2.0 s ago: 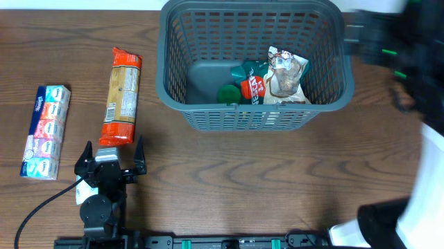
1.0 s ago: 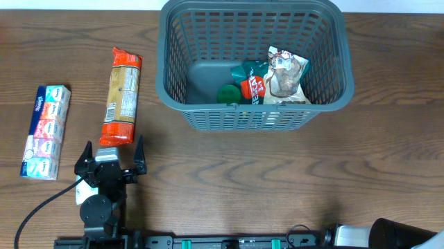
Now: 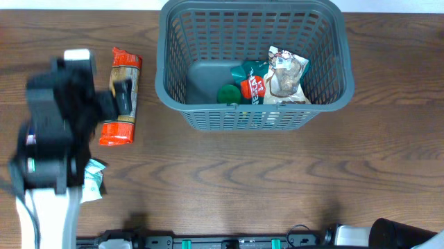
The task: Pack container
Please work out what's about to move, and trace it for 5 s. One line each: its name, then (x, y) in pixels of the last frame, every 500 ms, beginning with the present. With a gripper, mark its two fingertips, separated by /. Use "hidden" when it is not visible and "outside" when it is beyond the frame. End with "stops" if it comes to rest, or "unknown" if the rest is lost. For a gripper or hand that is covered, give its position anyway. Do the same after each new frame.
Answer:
orange spaghetti packet: (121, 96) (121, 96) (121, 96) (122, 97) (122, 97) (124, 93) (85, 17) (208, 32) (260, 63) (249, 87) (243, 98)
robot's left gripper: (74, 80)/(121, 77) (85, 72)/(124, 76) (100, 87)/(132, 90) (107, 94)/(137, 97) (112, 97)/(137, 98) (124, 94)/(125, 94) outside (225, 16)/(226, 18) (250, 70)/(250, 72) (244, 75)/(247, 82) (241, 45)/(256, 80)

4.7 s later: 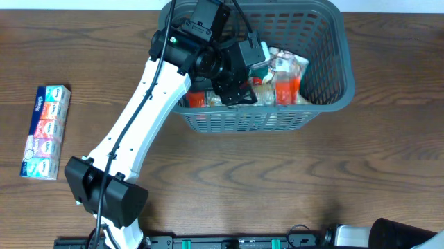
multicolour tissue multipack: (46, 132) (46, 132) (46, 132) (46, 132) (46, 132) (45, 132) (44, 132) (55, 105) (84, 59) (168, 23) (248, 55)
robot's left gripper: (240, 59)/(251, 94) (222, 13)/(249, 48) (22, 47)/(76, 40) outside/(14, 80) (27, 107)/(61, 99) (25, 114)/(57, 107) (39, 123)/(60, 116) (60, 113)/(64, 111) (62, 12)/(67, 13) outside (268, 38)/(271, 43)

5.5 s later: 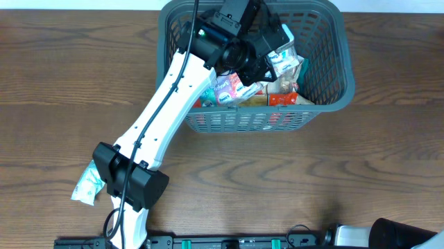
multicolour tissue multipack: (248, 78) (243, 84) (240, 88) stops
robot's left gripper: (265, 64)/(268, 69) (260, 53)/(278, 85) (212, 19)/(245, 52) (53, 73)/(108, 72) (32, 142)/(84, 126) (68, 187)/(107, 169) (65, 195)/(96, 169) (87, 210)/(107, 180) (88, 205)/(106, 175) (87, 200)/(104, 171) (89, 199)/(108, 170)

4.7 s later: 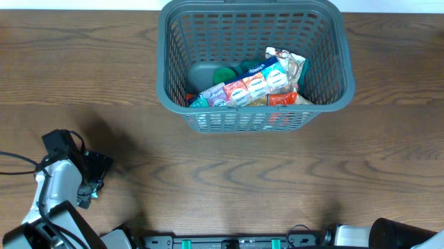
small mint-green packet: (87, 176) (87, 175) (87, 174) (88, 175) (88, 175) (88, 175) (87, 173) (102, 154) (159, 87) (214, 33) (230, 56)
robot's left gripper: (88, 198)/(105, 168) (90, 203)/(110, 175) (76, 198)/(102, 172) (55, 180)/(89, 162) (60, 175)/(94, 164) (69, 179)/(101, 168) (84, 165)/(86, 164) (88, 149)/(90, 148) (87, 9)/(89, 9) (217, 18)/(218, 19) (233, 49)/(234, 50)

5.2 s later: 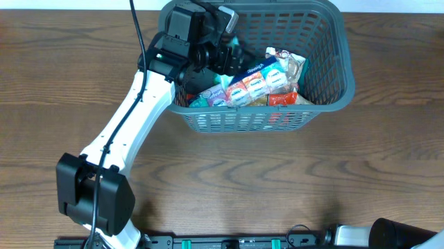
robot's left gripper: (223, 42)/(247, 54) (162, 24)/(206, 38) (70, 127)/(122, 132) (68, 151)/(119, 153) (85, 139)/(131, 139) (93, 137)/(136, 136) (91, 139)/(131, 134) (60, 138)/(99, 126) stops
robot's right gripper: outside outside outside outside outside outside (413, 111)/outside (364, 136)/(404, 155) (364, 132)/(403, 151) (360, 142)/(398, 161) (359, 143)/(398, 162)

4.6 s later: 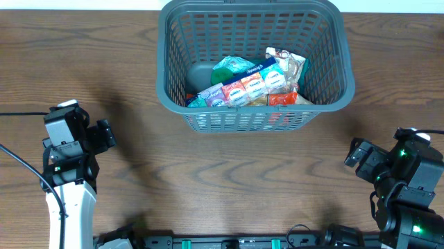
robot's left gripper: (62, 140)/(99, 128) (62, 140)/(99, 128) (62, 140)/(100, 127) (62, 140)/(100, 127) (62, 140)/(100, 127) (62, 140)/(100, 127) (62, 140)/(100, 127) (62, 140)/(100, 127) (61, 129)/(102, 118) (70, 139)/(113, 126) (88, 151)/(123, 136)
robot's right gripper: (359, 143)/(398, 162) (361, 143)/(400, 162) (346, 131)/(390, 138) (330, 136)/(370, 139) (319, 139)/(357, 140) (313, 141)/(350, 140) stops

